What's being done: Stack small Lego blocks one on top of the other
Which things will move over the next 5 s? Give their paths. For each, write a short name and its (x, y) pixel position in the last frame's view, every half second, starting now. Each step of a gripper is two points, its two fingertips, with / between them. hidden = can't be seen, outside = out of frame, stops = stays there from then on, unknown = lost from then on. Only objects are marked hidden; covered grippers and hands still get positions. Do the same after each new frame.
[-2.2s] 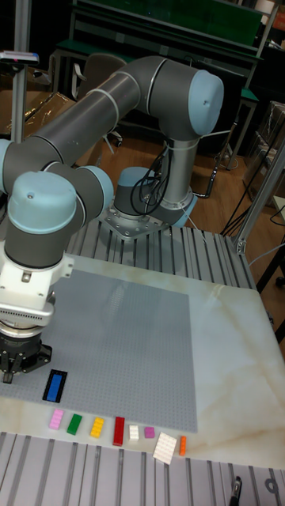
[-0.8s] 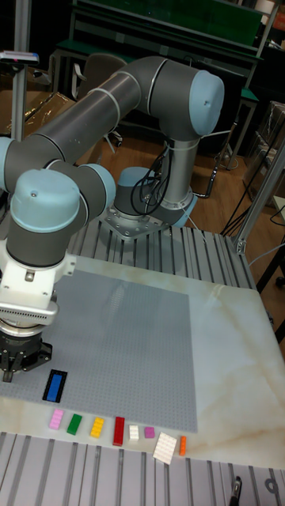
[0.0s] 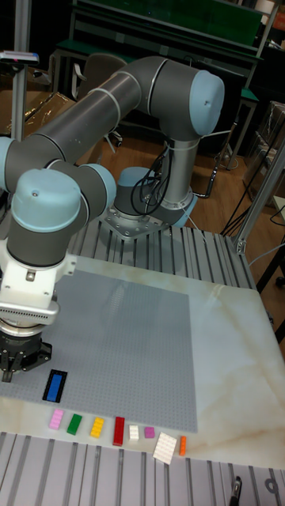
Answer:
black two-finger gripper: (3, 381)/(9, 382) (2, 380)/(9, 381) (2, 380)/(8, 381) (1, 380)/(7, 381) (7, 384)/(14, 385) (13, 388)/(20, 389) (17, 390)/(24, 391) (10, 384)/(15, 385) (2, 378)/(6, 379) (1, 379)/(4, 380) (1, 380)/(2, 380)

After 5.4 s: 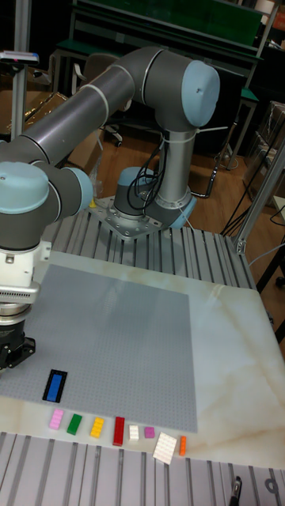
blue and black Lego piece: (55, 386) (59, 387) (62, 387) (63, 388) stops
black two-finger gripper: (0, 380)/(0, 381) (0, 383)/(2, 384) (1, 385)/(4, 386) (2, 387)/(6, 388) (3, 389)/(8, 390) (18, 402)/(28, 403) (33, 415)/(49, 417) (41, 420)/(58, 423) (49, 424)/(67, 427) stops

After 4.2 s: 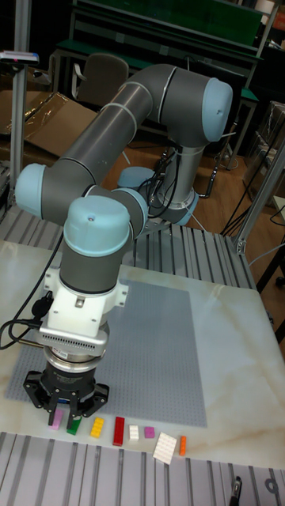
pink Lego brick: (57, 419) (57, 419) (57, 419) (56, 419) (56, 417) (55, 415) (57, 410) (60, 402) (62, 396) (64, 390) (66, 386)
black two-finger gripper: (50, 425)/(69, 428) (49, 424)/(67, 427) (47, 423)/(65, 426) (46, 421)/(63, 425) (47, 420)/(62, 423) (47, 419)/(61, 422) (50, 413)/(63, 416) (53, 405)/(66, 408) (55, 399)/(68, 402) (57, 394)/(70, 396) (59, 390)/(71, 393)

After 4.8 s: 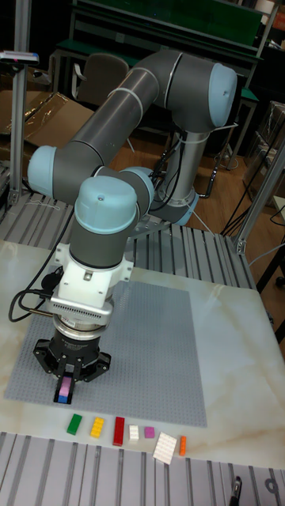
pink Lego brick: (65, 386) (66, 387) (67, 387) (66, 386) (65, 386) (68, 387) (70, 388) stops
blue and black Lego piece: (65, 388) (65, 388) (65, 388) (65, 387) (65, 387) (67, 388) (69, 390) stops
black two-finger gripper: (58, 390)/(71, 393) (59, 391)/(72, 393) (60, 391)/(73, 393) (59, 390)/(72, 393) (58, 390)/(71, 392) (60, 390)/(75, 392) (61, 389)/(78, 391) (62, 389)/(80, 391) (62, 388)/(79, 389) (62, 386)/(79, 388) (65, 385)/(78, 386)

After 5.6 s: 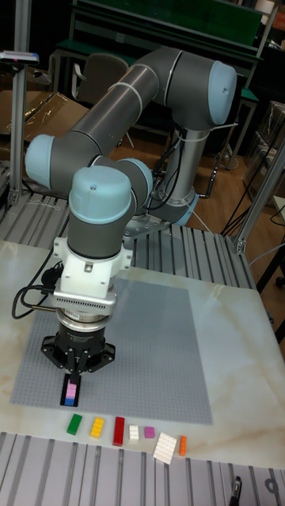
black two-finger gripper: (72, 383)/(76, 384) (72, 385)/(76, 386) (70, 383)/(74, 383) (70, 389)/(75, 390) (71, 398)/(77, 400) (69, 409)/(81, 411) (65, 420)/(85, 422) (63, 428)/(87, 432) (65, 428)/(84, 431) (66, 427)/(82, 430) (67, 426)/(80, 429)

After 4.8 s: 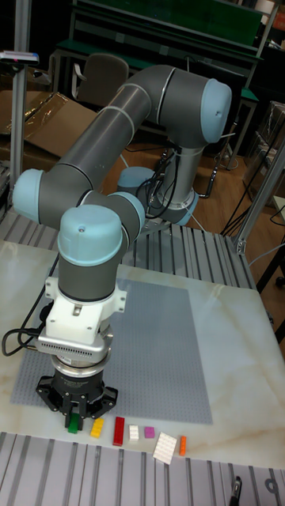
green Lego brick: (74, 423) (74, 421) (73, 418) (73, 405) (72, 391) (72, 385) (73, 384) (73, 383) (73, 385) (73, 387) (73, 387)
black two-finger gripper: (67, 427)/(80, 430) (66, 425)/(80, 427) (66, 422)/(80, 425) (65, 409)/(79, 411) (65, 396)/(78, 398) (65, 390)/(78, 392) (65, 389)/(78, 391) (65, 388)/(79, 389) (65, 389)/(79, 391) (65, 391)/(79, 393) (65, 392)/(79, 393)

